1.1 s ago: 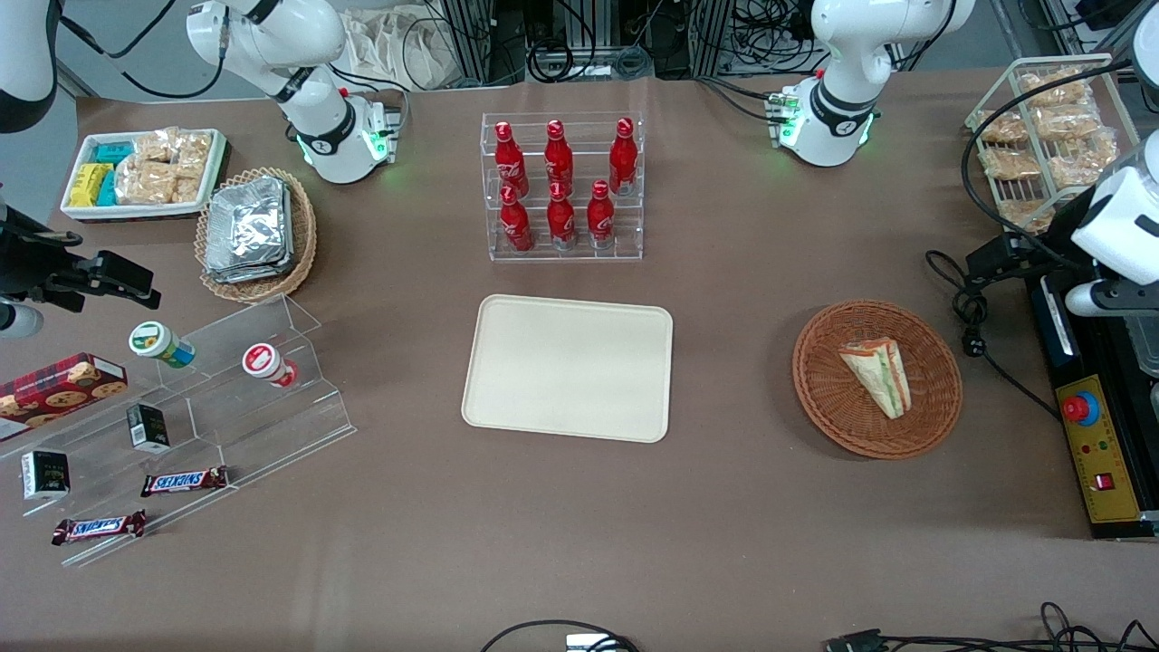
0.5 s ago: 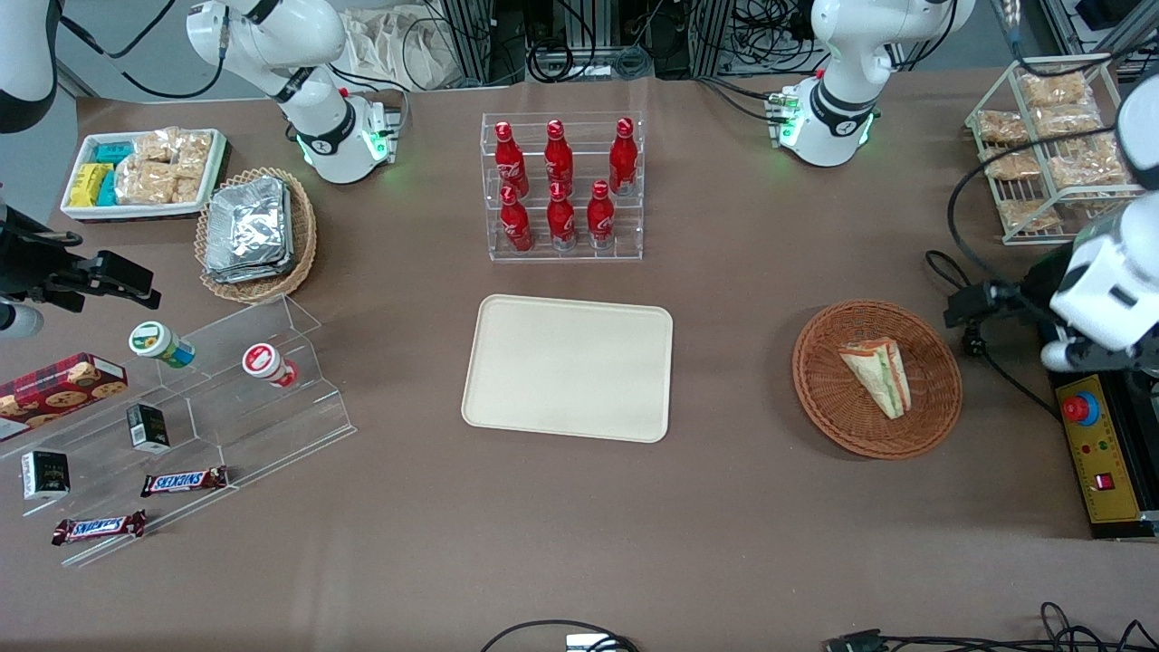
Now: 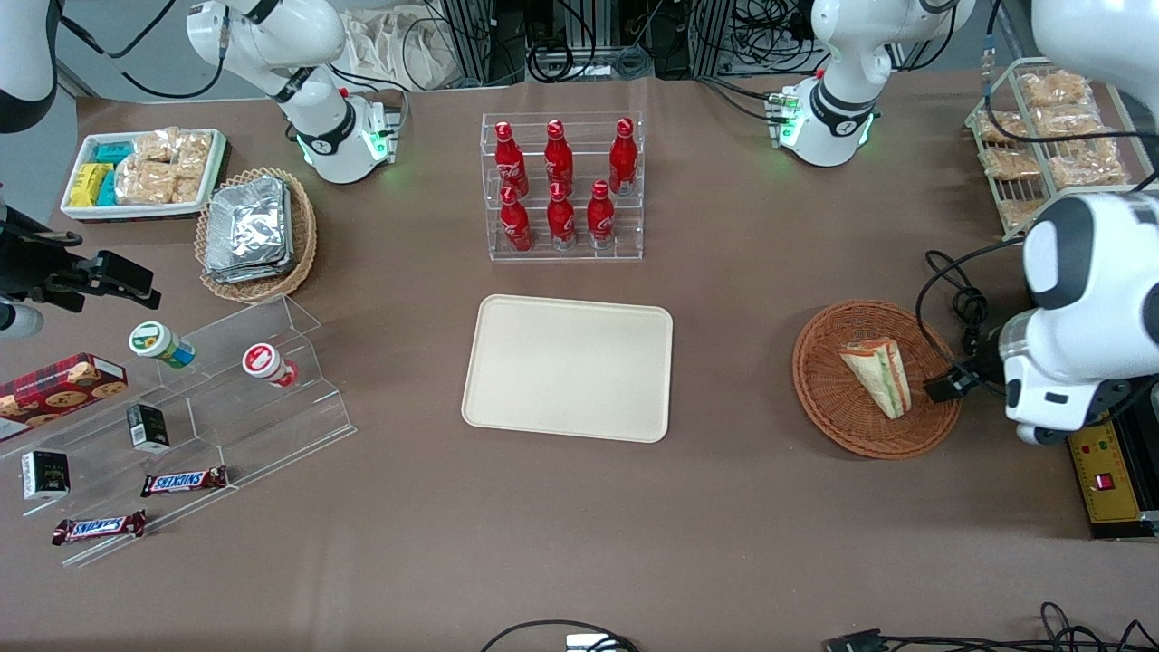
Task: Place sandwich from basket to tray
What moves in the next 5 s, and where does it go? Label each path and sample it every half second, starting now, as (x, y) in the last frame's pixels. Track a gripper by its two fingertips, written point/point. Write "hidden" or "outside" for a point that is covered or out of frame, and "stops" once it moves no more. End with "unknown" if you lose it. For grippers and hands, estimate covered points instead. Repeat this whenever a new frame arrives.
wrapped triangular sandwich: (878, 373) (878, 373) (878, 373) (878, 373) (878, 373) (881, 371) (916, 371) hidden hidden hidden (639, 386)
gripper: (932, 386)/(980, 353) (904, 404)/(937, 365) (887, 393)/(917, 356) (883, 392)/(913, 354) (874, 383)/(903, 348) (881, 378)/(892, 365) (925, 372)/(932, 367) (780, 350)/(790, 348) (652, 375)/(660, 375) (643, 377)/(655, 378) (644, 367)/(691, 369)

